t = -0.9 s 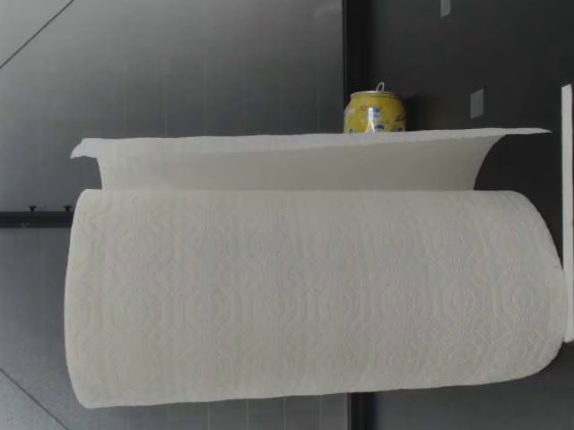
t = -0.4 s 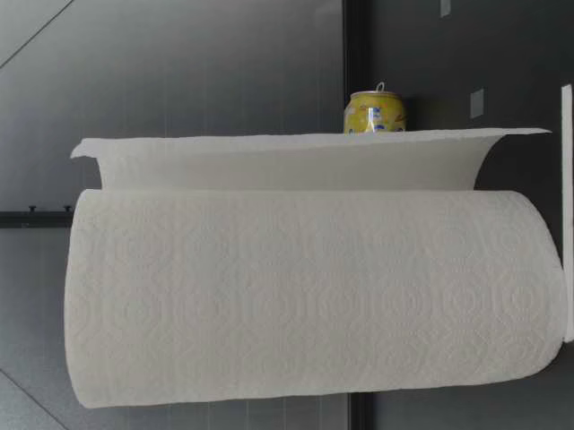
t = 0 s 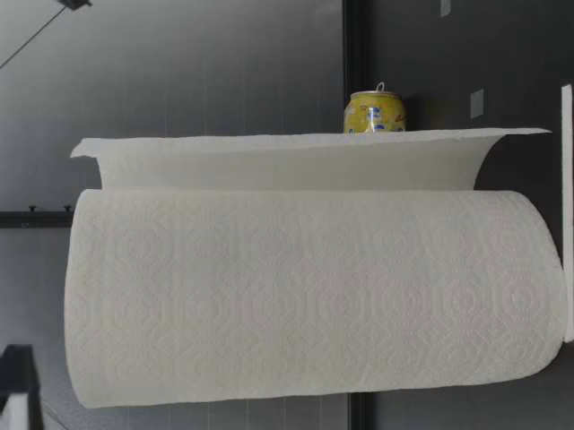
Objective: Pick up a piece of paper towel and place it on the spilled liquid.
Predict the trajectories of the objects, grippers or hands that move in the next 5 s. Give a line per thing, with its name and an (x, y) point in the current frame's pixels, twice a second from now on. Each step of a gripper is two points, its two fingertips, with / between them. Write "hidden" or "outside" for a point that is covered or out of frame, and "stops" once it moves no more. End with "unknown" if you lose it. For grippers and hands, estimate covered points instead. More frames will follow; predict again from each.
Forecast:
white paper towel sheet: (300, 162) (300, 162) (300, 162) (300, 162) (302, 158) (305, 147) (316, 132) (344, 96) (364, 63) (374, 41) (384, 19)
left gripper: (13, 347)/(29, 347) (72, 315)/(97, 322) (75, 324)/(104, 330) (75, 327)/(105, 332) (75, 329)/(105, 334) (75, 331)/(106, 335) (75, 332)/(106, 336) (76, 331)/(107, 335) (67, 330)/(95, 334) (51, 330)/(74, 333) (35, 330)/(52, 331)
right gripper: (74, 8)/(90, 4) (93, 11)/(110, 3) (187, 99)/(207, 93) (217, 134)/(240, 128) (239, 151)/(260, 144) (248, 138)/(260, 134) (253, 109)/(262, 106) (281, 44)/(290, 39) outside outside outside

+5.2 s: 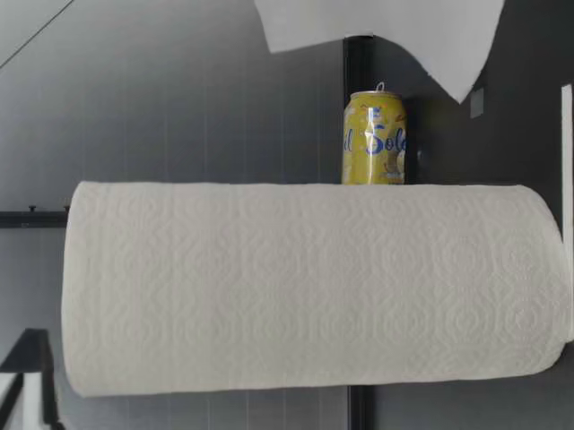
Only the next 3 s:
white paper towel sheet: (387, 11) (380, 30) (378, 41) (394, 43) (406, 43) stops
right gripper: outside (360, 35)/(367, 30) (357, 40)/(365, 35) (344, 34)/(361, 26) outside outside outside

